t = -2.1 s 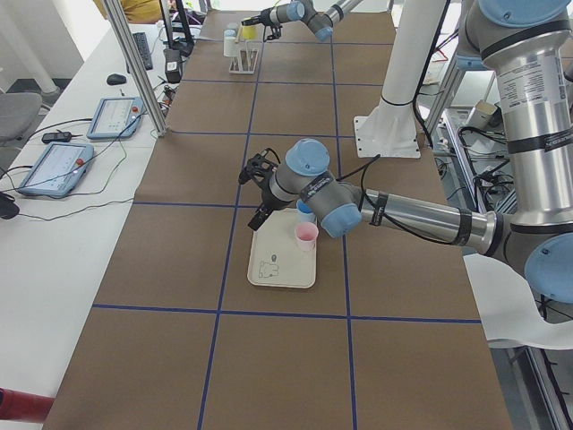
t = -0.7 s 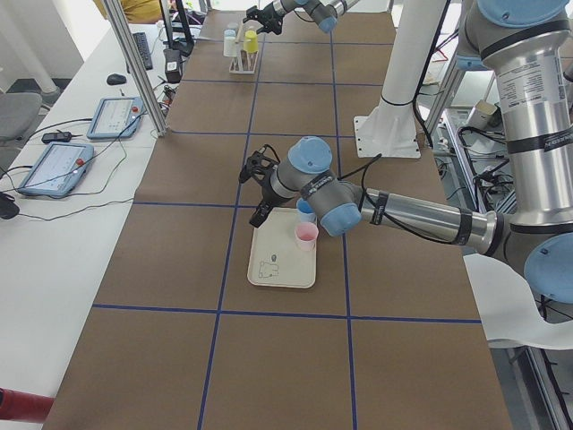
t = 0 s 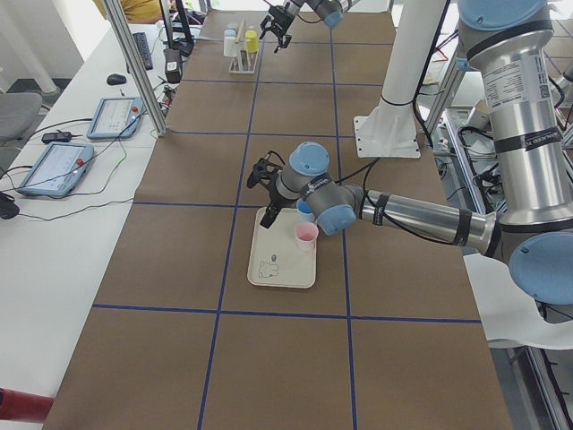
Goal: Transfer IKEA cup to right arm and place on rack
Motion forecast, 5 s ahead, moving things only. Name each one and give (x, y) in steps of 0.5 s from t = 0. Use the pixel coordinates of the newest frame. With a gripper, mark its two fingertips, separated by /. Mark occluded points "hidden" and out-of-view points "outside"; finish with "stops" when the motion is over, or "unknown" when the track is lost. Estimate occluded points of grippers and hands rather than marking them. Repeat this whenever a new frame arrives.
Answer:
pink cup: (306, 236) (306, 236) (306, 236) (306, 235) (305, 235) (304, 234) (302, 229) (290, 196) (276, 159) (268, 137) hidden
robot's left gripper: (265, 223)/(277, 200) (281, 228)/(290, 206) (290, 252)/(298, 229) (295, 253)/(301, 234) (298, 249)/(302, 236) (300, 244)/(302, 238) (300, 237)/(300, 237) (289, 225)/(289, 224) (274, 181)/(274, 181) (274, 125)/(274, 125) (288, 97)/(289, 97)
robot's right gripper: (275, 53)/(262, 40) (286, 61)/(272, 52) (288, 63)/(273, 54) (288, 63)/(273, 55) (288, 64)/(273, 55) (288, 64)/(273, 55) (288, 65)/(273, 56) (287, 74)/(272, 66) (297, 85)/(280, 79) (307, 97)/(288, 92) (313, 97)/(293, 93)

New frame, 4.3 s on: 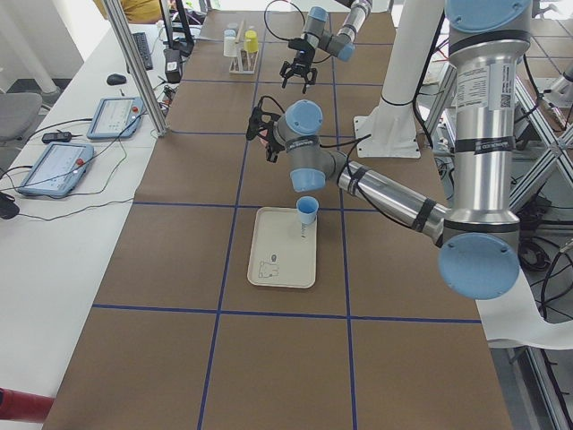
pink cup: (268, 137) hidden hidden hidden hidden hidden hidden (288, 87) (278, 84) (265, 61) (253, 38)
robot's left gripper: (269, 144)/(270, 143) (283, 105)/(283, 104) (293, 93)/(293, 93) (298, 93)/(298, 93) (301, 97)/(301, 96) (301, 98)/(301, 97) (300, 101)/(302, 89) (289, 117)/(293, 93) (272, 158)/(281, 137) (258, 201)/(274, 182) (259, 215)/(277, 195)
robot's right gripper: (304, 94)/(285, 89) (311, 98)/(291, 93) (315, 97)/(295, 93) (316, 96)/(296, 93) (317, 95)/(296, 92) (315, 95)/(297, 93) (312, 95)/(297, 93) (304, 97)/(290, 94) (283, 94)/(271, 88) (268, 66)/(257, 57) (258, 41)/(247, 31)

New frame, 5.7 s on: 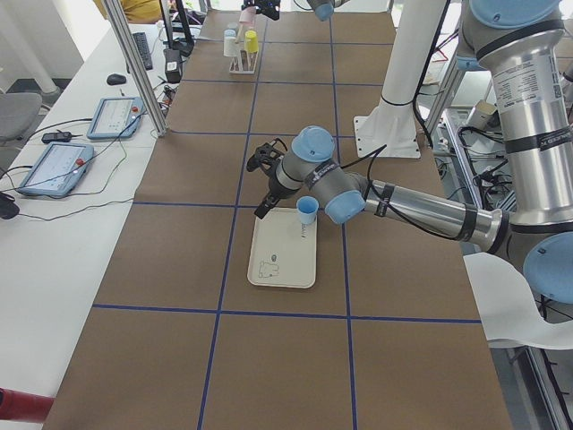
pink cup: (247, 17) (249, 22) (251, 26) (251, 30) (251, 33) (251, 35) (251, 39) (251, 43) (250, 46) stops
robot's right gripper: (253, 14)/(243, 9) (255, 13)/(245, 11) (257, 20)/(248, 19) (257, 23)/(247, 22) (255, 25)/(246, 24) (255, 27)/(246, 26) (255, 30)/(246, 30) (256, 32)/(247, 33) (257, 33)/(246, 34) (257, 33)/(245, 31) (262, 42)/(249, 31)

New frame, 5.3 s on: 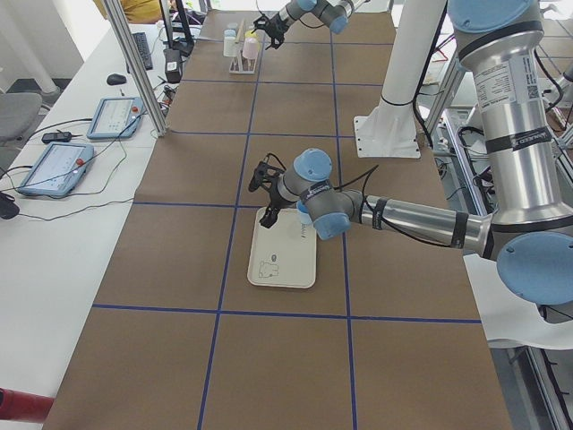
blue cup: (307, 210) (308, 211) (307, 211) (305, 210) (301, 199) (295, 184) (292, 147) (290, 102) (290, 78) stops
robot's left gripper: (263, 221)/(273, 198) (282, 217)/(288, 195) (295, 220)/(300, 199) (298, 220)/(301, 206) (300, 210)/(300, 210) (295, 198)/(295, 197) (289, 156)/(289, 155) (289, 106)/(289, 105) (288, 89)/(288, 88) (291, 90)/(292, 89) (290, 93)/(290, 93)
robot's right gripper: (266, 48)/(253, 34) (272, 59)/(261, 44) (274, 61)/(263, 47) (274, 62)/(264, 48) (275, 64)/(264, 49) (277, 70)/(265, 56) (282, 90)/(268, 79) (291, 99)/(275, 90) (297, 99)/(280, 92) stops

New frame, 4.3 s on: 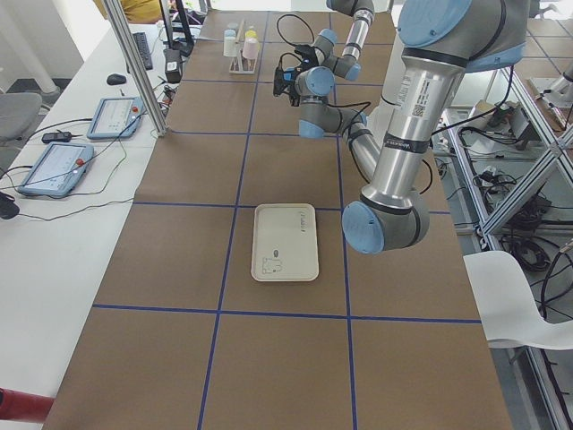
blue cup: (290, 76) (290, 79) (290, 82) (290, 84) (291, 84) (291, 85) (291, 85) (291, 85) (287, 82) (274, 69) (268, 50)
robot's left gripper: (290, 89)/(290, 89) (291, 91)/(291, 91) (289, 96)/(289, 95) (290, 98)/(290, 98) (291, 100)/(291, 100) (292, 101)/(292, 100) (291, 101)/(291, 100) (285, 112)/(287, 91) (276, 132)/(282, 111) (260, 165)/(271, 147) (244, 195)/(261, 179)
robot's right gripper: (298, 98)/(281, 91) (300, 99)/(282, 91) (302, 98)/(284, 90) (304, 99)/(286, 91) (304, 99)/(286, 91) (303, 99)/(286, 92) (301, 99)/(288, 93) (301, 100)/(288, 94) (290, 99)/(278, 92) (282, 81)/(270, 72) (272, 44)/(261, 34)

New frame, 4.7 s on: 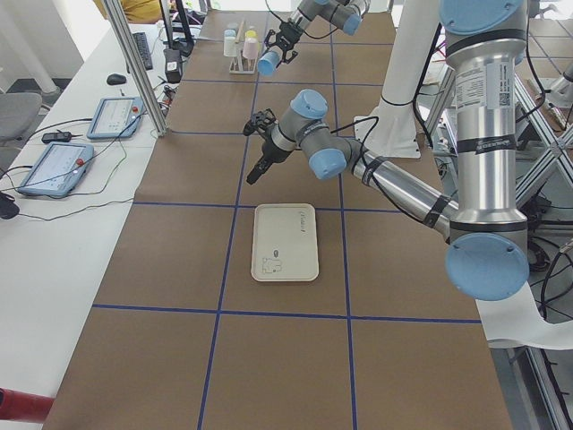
blue cup: (268, 64) (269, 39) (270, 13) (267, 4) (261, 12) (254, 19) (253, 21) (252, 23) (251, 25) (250, 28) (250, 31)
robot's left gripper: (250, 182)/(264, 165) (243, 198)/(261, 182) stops
robot's right gripper: (276, 67)/(265, 57) (272, 24)/(260, 17) outside outside (265, 7)/(256, 7) (259, 12)/(250, 12) (257, 13)/(249, 13) (257, 15)/(249, 15) (255, 17)/(246, 18) (257, 16)/(245, 19) (254, 15)/(242, 15)

